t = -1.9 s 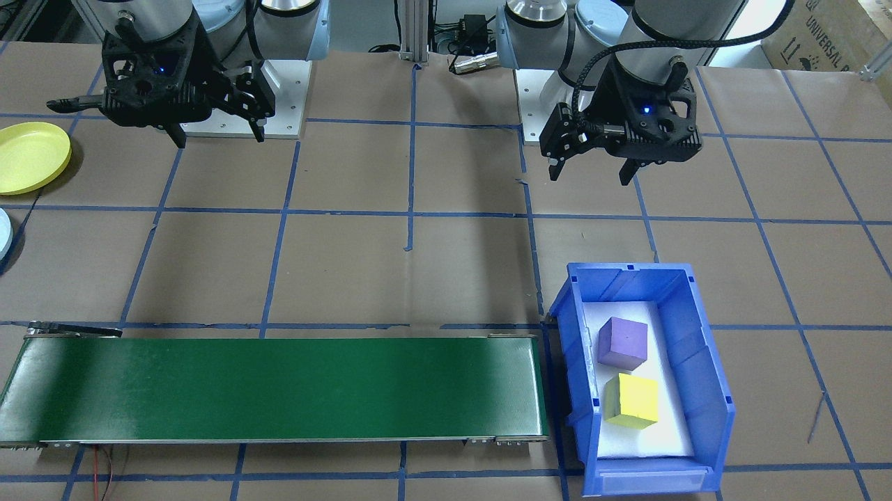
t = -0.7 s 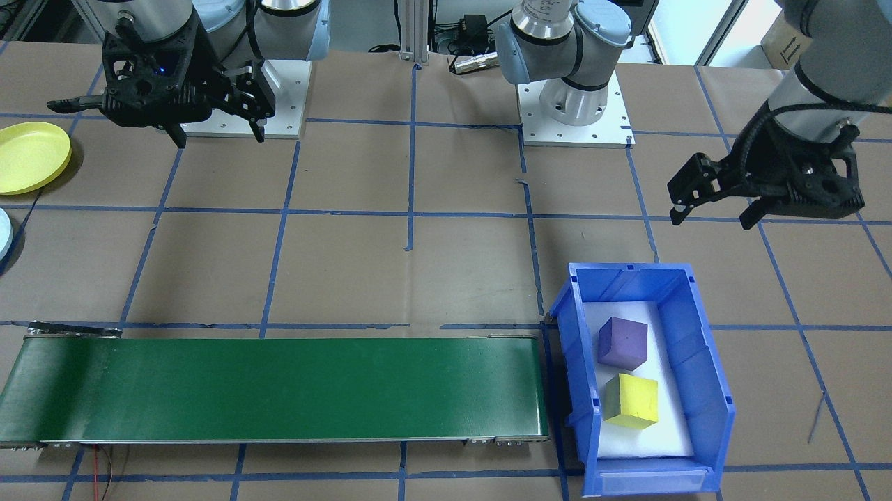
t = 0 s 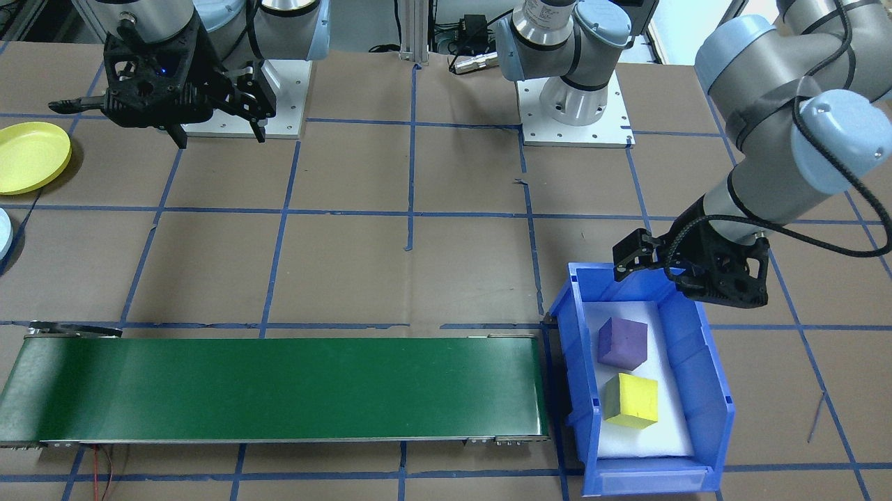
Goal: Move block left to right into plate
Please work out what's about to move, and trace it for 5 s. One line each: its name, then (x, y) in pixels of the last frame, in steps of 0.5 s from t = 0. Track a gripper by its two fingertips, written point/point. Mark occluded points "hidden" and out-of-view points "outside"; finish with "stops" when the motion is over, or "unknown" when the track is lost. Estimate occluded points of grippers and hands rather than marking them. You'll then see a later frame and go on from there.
purple cube: (623, 342) (623, 342) (623, 342) (623, 342) (623, 342) (622, 342) (606, 329) (589, 316) (559, 334) (517, 376) (486, 389)
robot's left gripper: (677, 284)/(620, 276) (668, 300)/(614, 294) (651, 302)/(599, 297) (653, 326)/(601, 320) (639, 340)/(599, 336) (624, 346)/(614, 344) (650, 295)/(637, 293) (600, 284)/(586, 283) (539, 356)/(526, 354) (535, 382)/(478, 372) (549, 356)/(490, 351)

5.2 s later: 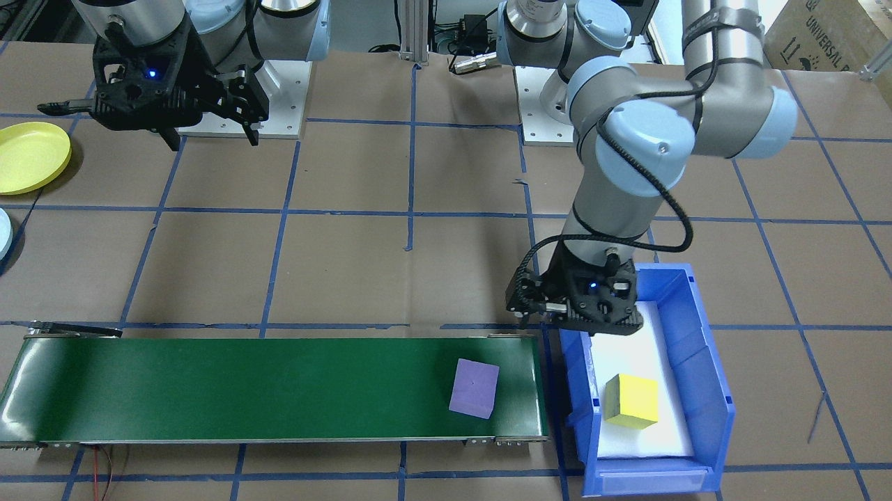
purple cube: (474, 388) (456, 388) (437, 388) (417, 388) (389, 388) (364, 388) (341, 388) (323, 388) (296, 388) (270, 389) (246, 389)
yellow cube: (631, 401) (631, 401) (631, 401) (631, 401) (631, 401) (637, 386) (646, 360) (590, 319) (519, 338) (476, 357) (465, 365)
robot's left gripper: (586, 334)/(523, 328) (677, 343)/(614, 336) (690, 386)/(629, 379) (678, 399)/(619, 392) (666, 409)/(611, 401) (646, 417)/(626, 414) (666, 377)/(642, 373) (590, 319)/(563, 312) (510, 349)/(483, 340) (501, 371)/(469, 359) (518, 376)/(459, 356)
robot's right gripper: (252, 140)/(179, 145) (220, 148)/(146, 150) (134, 193)/(64, 188) (102, 252)/(34, 251) (106, 296)/(43, 303) (115, 319)/(62, 326) (121, 334)/(73, 341) (124, 343)/(76, 351) (122, 349)/(74, 357) (122, 362)/(74, 369) (112, 372)/(69, 368)

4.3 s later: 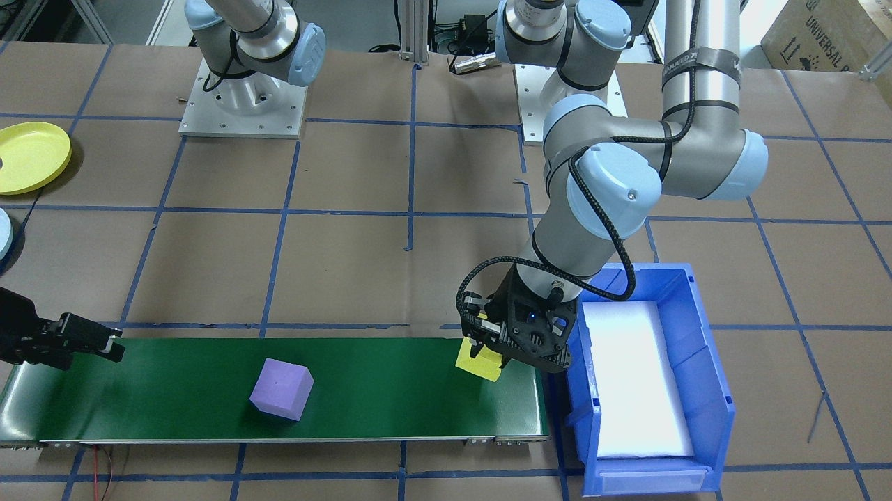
purple cube: (282, 388) (258, 389) (234, 389) (210, 390) (187, 390) (163, 390) (140, 390) (118, 393) (97, 395) (68, 384) (13, 322)
yellow cube: (482, 354) (470, 361) (459, 369) (441, 373) (419, 373) (397, 374) (374, 374) (351, 374) (328, 374) (304, 374) (280, 374)
robot's left gripper: (500, 362)/(475, 353) (516, 375)/(458, 354) (528, 365)/(467, 348) (602, 286)/(536, 277) (680, 170)/(613, 167) (679, 143)/(617, 142) (662, 141)/(600, 138) (659, 144)/(598, 142) (659, 151)/(598, 148) (652, 151)/(591, 150) (613, 167)/(551, 168)
robot's right gripper: (121, 356)/(74, 363) (119, 366)/(74, 368) (107, 377)/(66, 368) (113, 378)/(74, 370) (115, 380)/(76, 371) (118, 382)/(82, 374) (122, 384)/(86, 376) (125, 385)/(90, 377) (119, 398)/(101, 394) (92, 397)/(76, 396) (28, 332)/(10, 331)

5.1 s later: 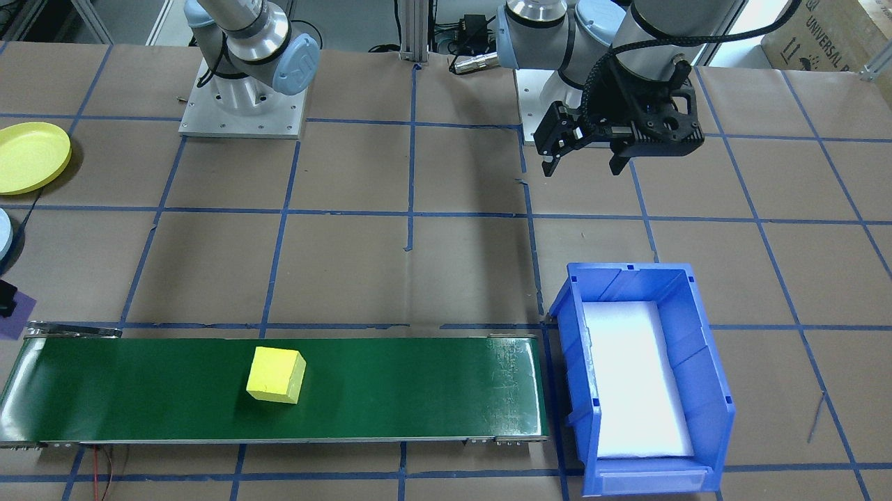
yellow cube: (276, 374) (257, 374) (237, 374) (216, 374) (187, 374) (167, 375) (148, 375) (124, 376) (97, 376) (83, 378) (67, 322)
robot's left gripper: (612, 170)/(550, 171) (625, 176)/(561, 179) (639, 182)/(572, 183) stops
robot's right gripper: (17, 319)/outside outside outside outside outside (55, 339)/(10, 331) (106, 357)/(67, 344) (117, 371)/(79, 357) (123, 379)/(87, 365) (104, 380)/(90, 377) (74, 342)/(56, 341)

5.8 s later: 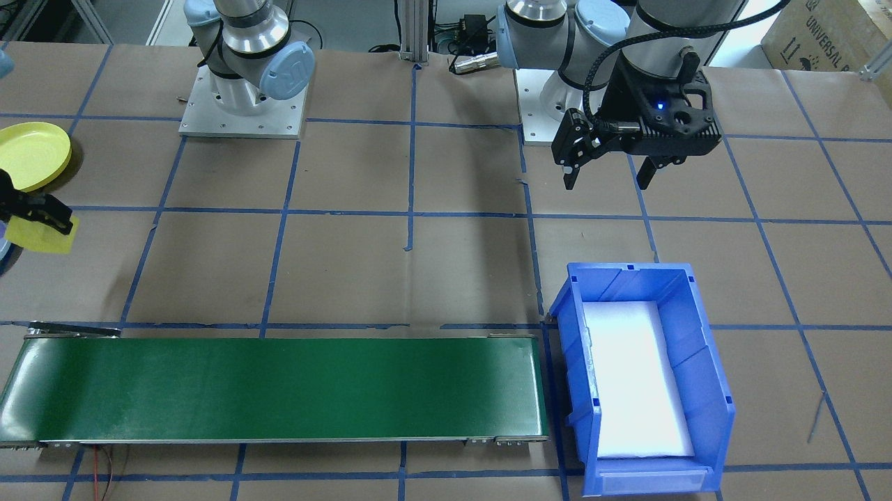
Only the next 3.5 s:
yellow cube: (42, 228) (38, 204) (34, 180) (31, 156) stops
robot's right gripper: (50, 203)/(35, 203) (26, 156)/(6, 155) (24, 147)/outside (28, 165)/outside (89, 219)/(40, 212) (165, 230)/(97, 225) (251, 162)/(178, 160) (258, 158)/(188, 149)

